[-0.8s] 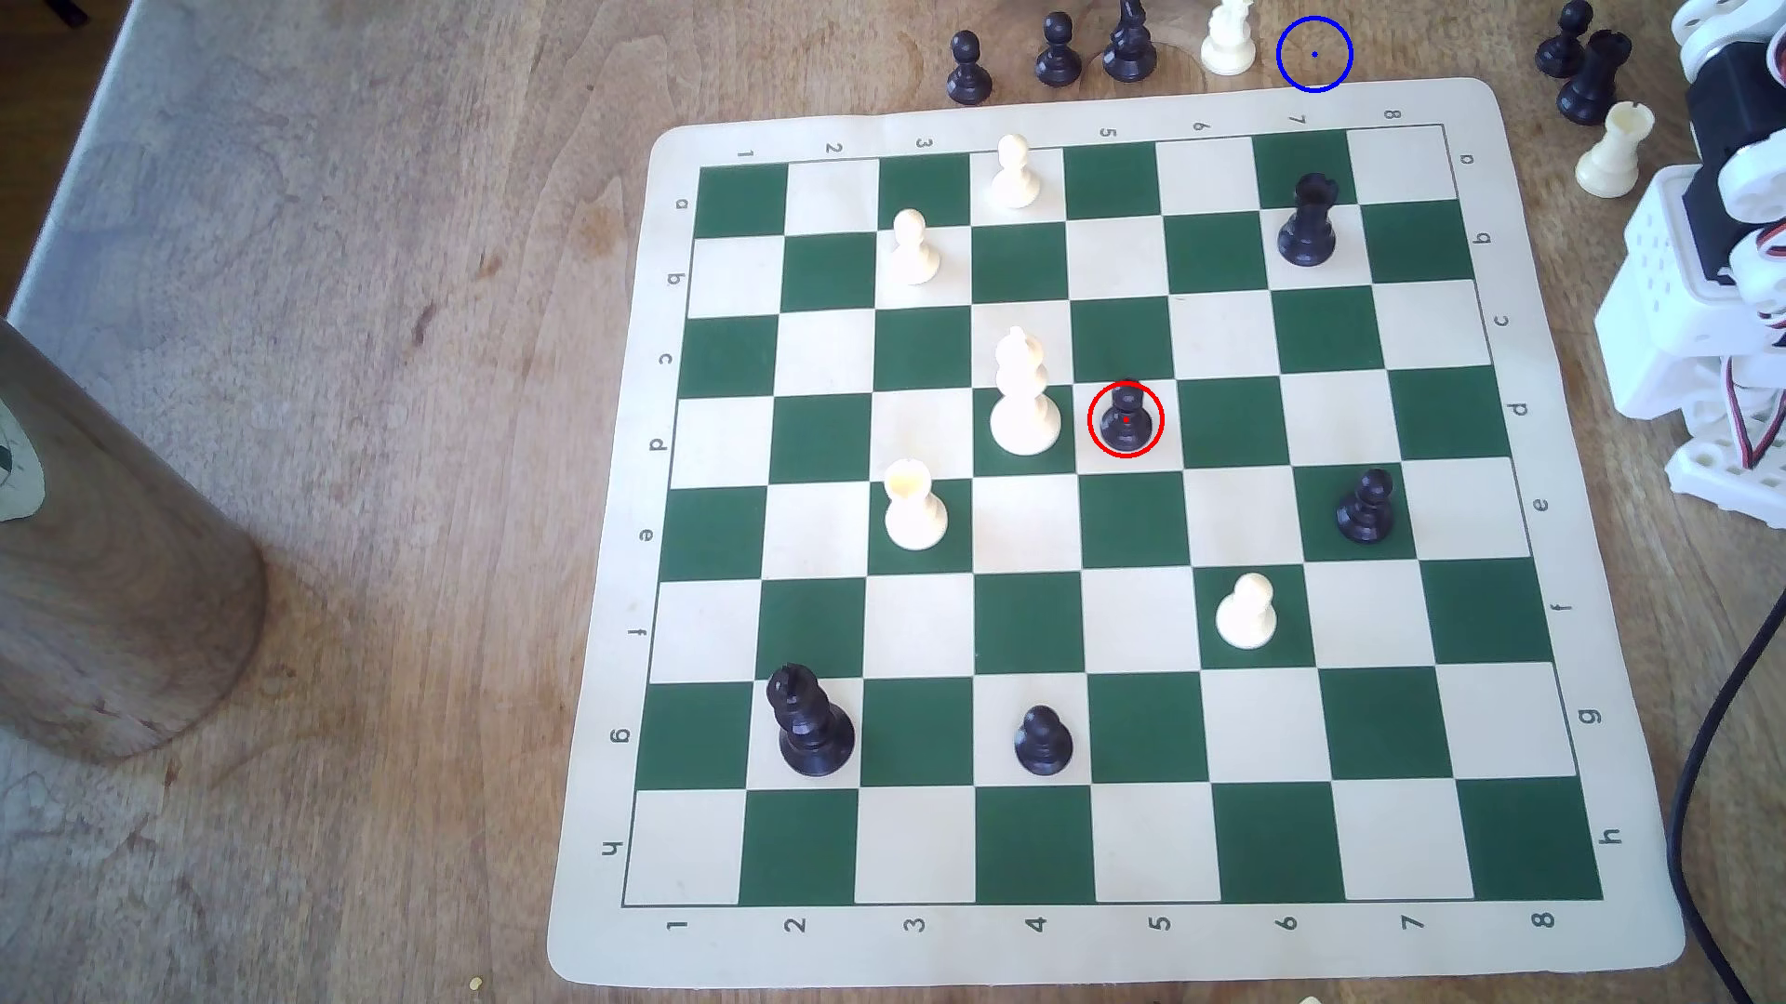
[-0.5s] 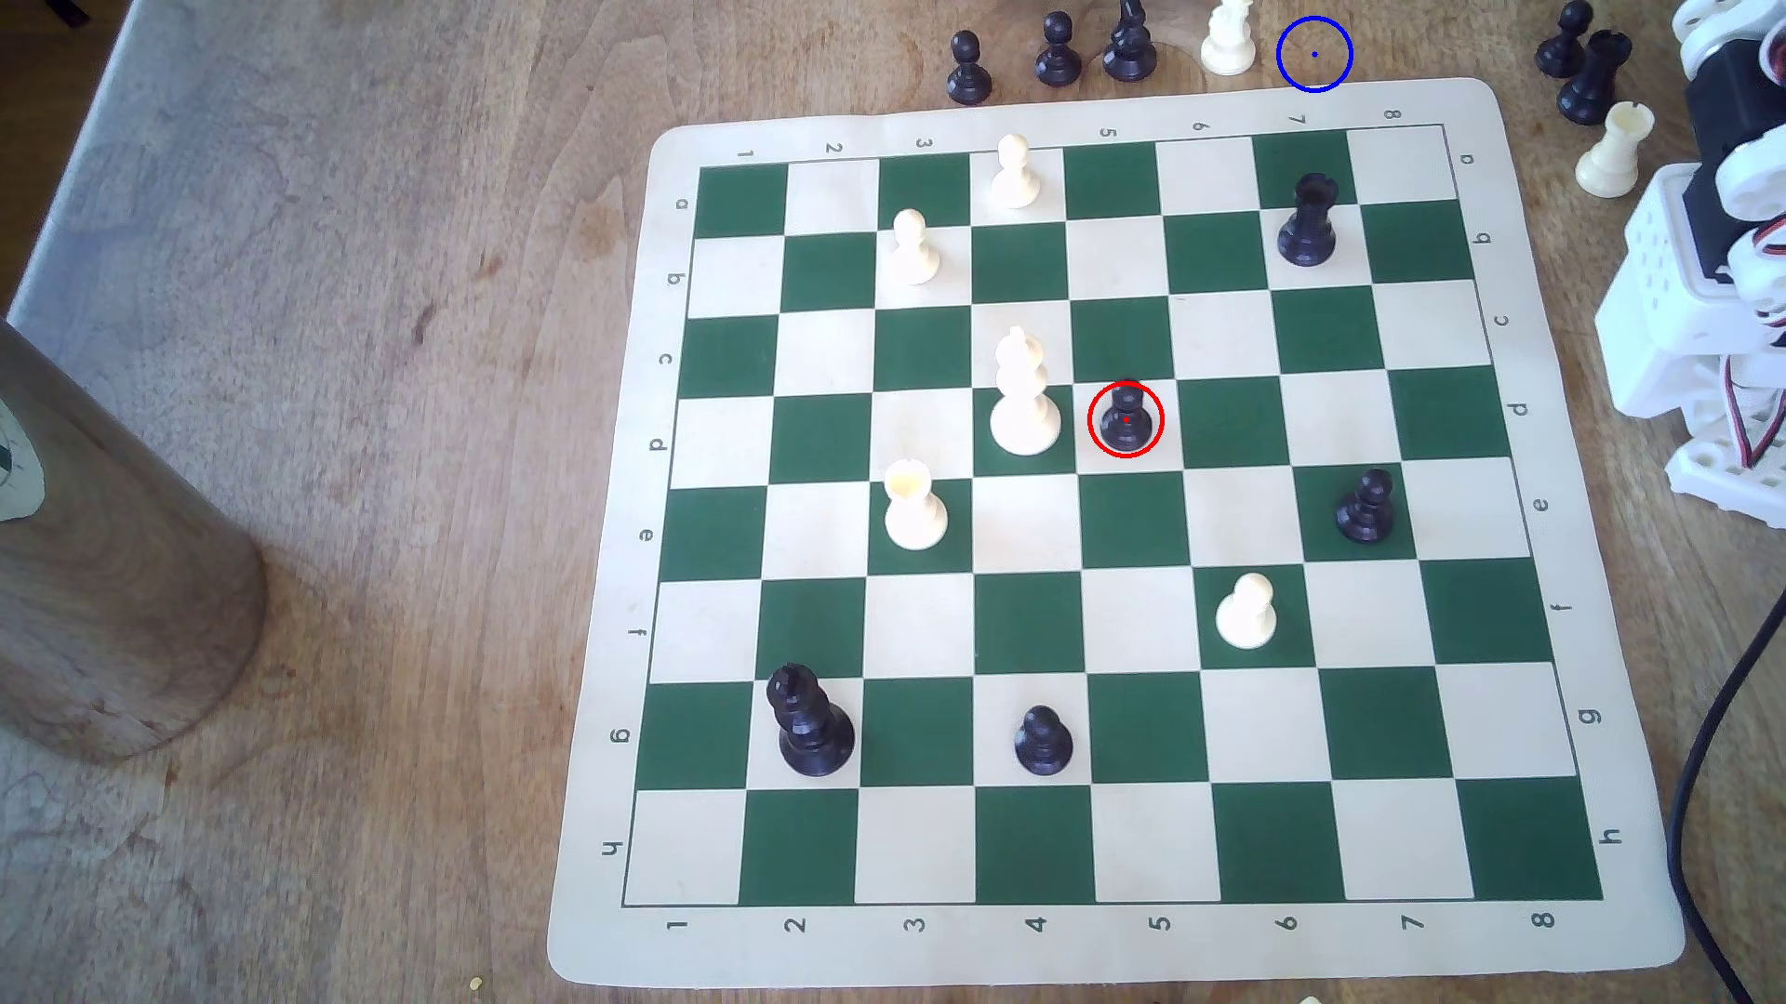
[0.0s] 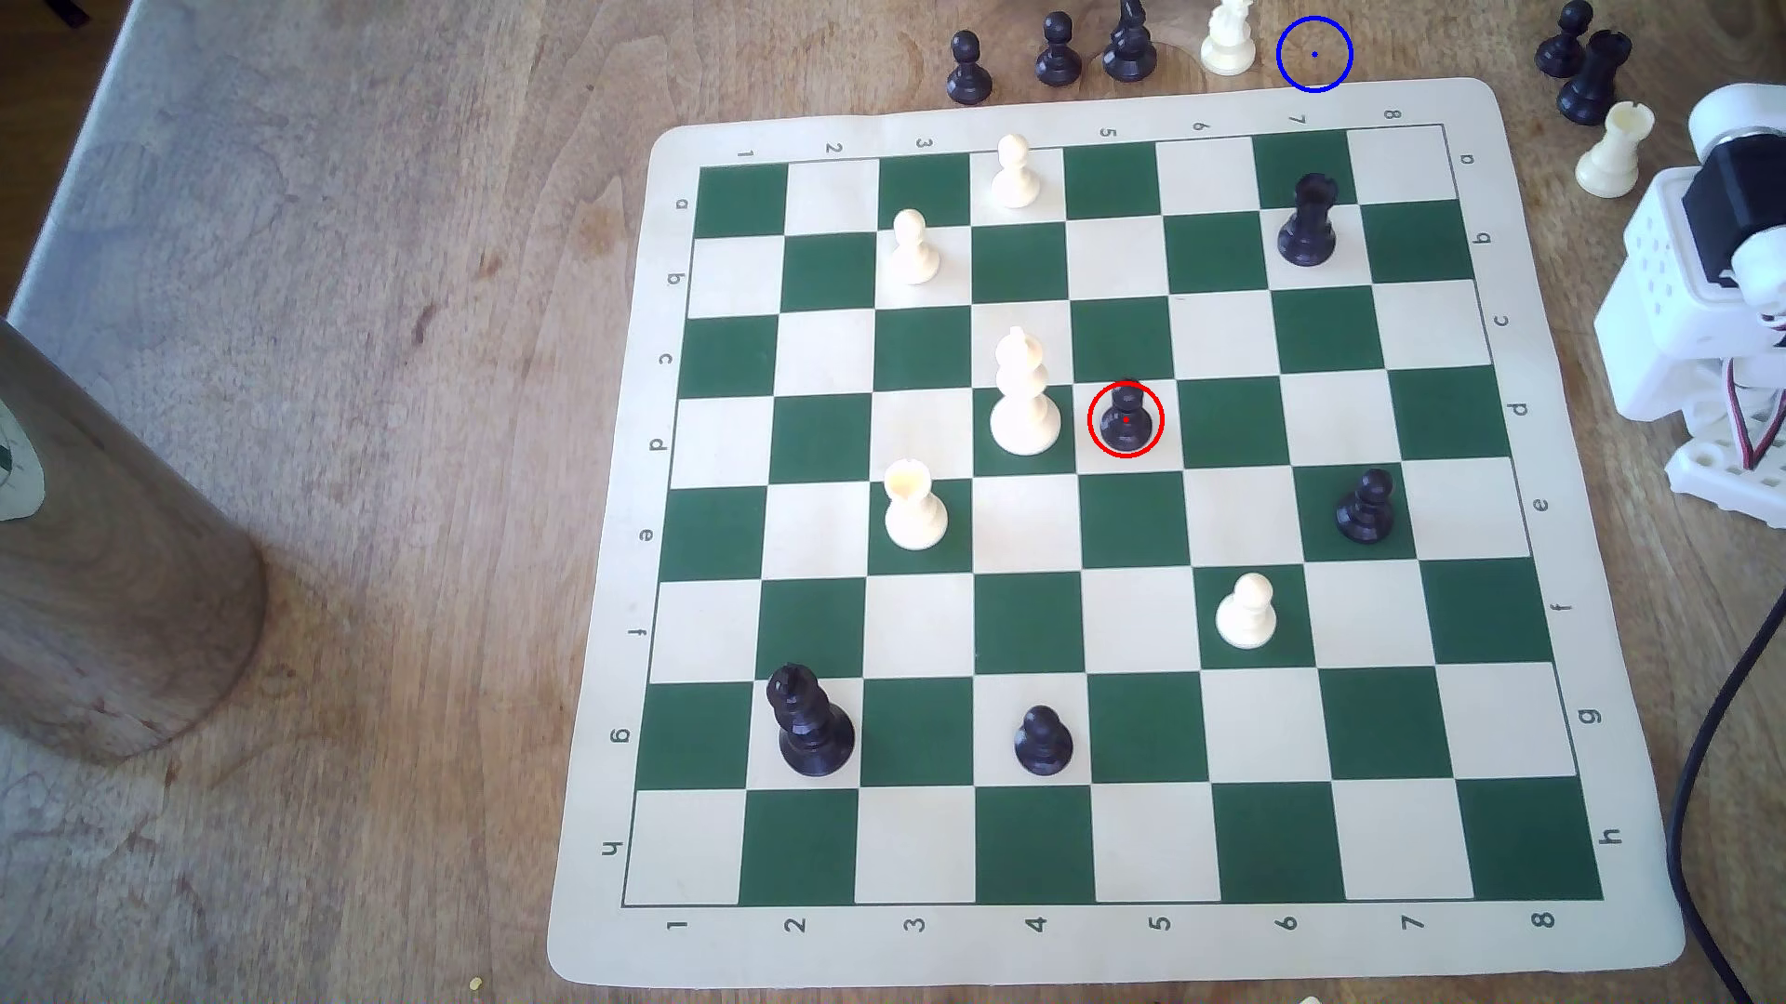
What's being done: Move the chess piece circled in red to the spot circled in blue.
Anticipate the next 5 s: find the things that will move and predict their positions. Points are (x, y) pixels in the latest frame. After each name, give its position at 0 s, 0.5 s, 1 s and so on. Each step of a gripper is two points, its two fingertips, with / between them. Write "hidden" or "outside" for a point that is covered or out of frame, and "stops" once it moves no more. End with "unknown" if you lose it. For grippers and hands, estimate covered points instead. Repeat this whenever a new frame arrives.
black pawn: (1125, 418) (1125, 418) (1125, 418) (1125, 418) (1125, 418) (1125, 418) (1125, 418) (1116, 407) (1134, 349) hidden hidden
gripper: outside outside (1209, 209)/(1209, 208) (1168, 355)/(1176, 331) (1116, 390)/(1133, 353) (1097, 406)/(1114, 370) (1101, 438)/(1116, 404) (1114, 450)/(1117, 442) (1125, 444)/(1129, 437) (1179, 190)/(1184, 183) outside

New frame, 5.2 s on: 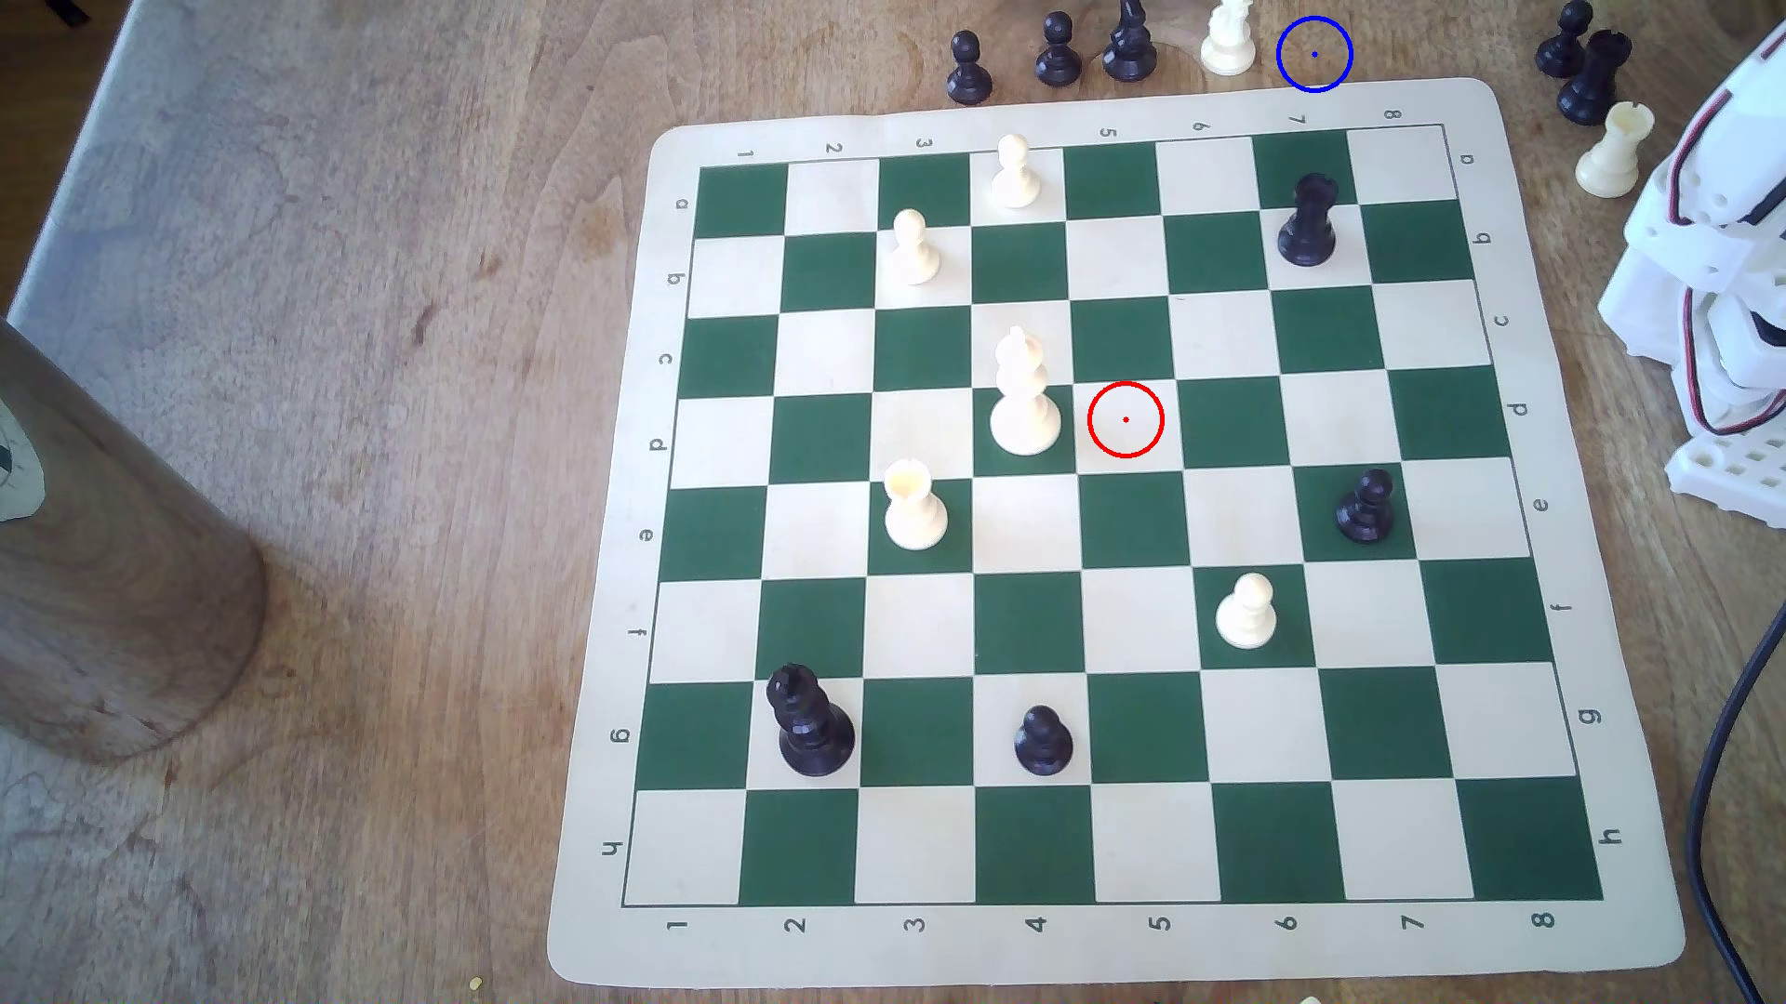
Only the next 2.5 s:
black pawn: hidden (1328, 8) (1325, 22) (1320, 40) stops
gripper: outside (1332, 40)/(1338, 35) (1324, 70)/(1330, 66) (1304, 85)/(1310, 81) (1302, 96)/(1318, 84) (1312, 93)/(1350, 66)

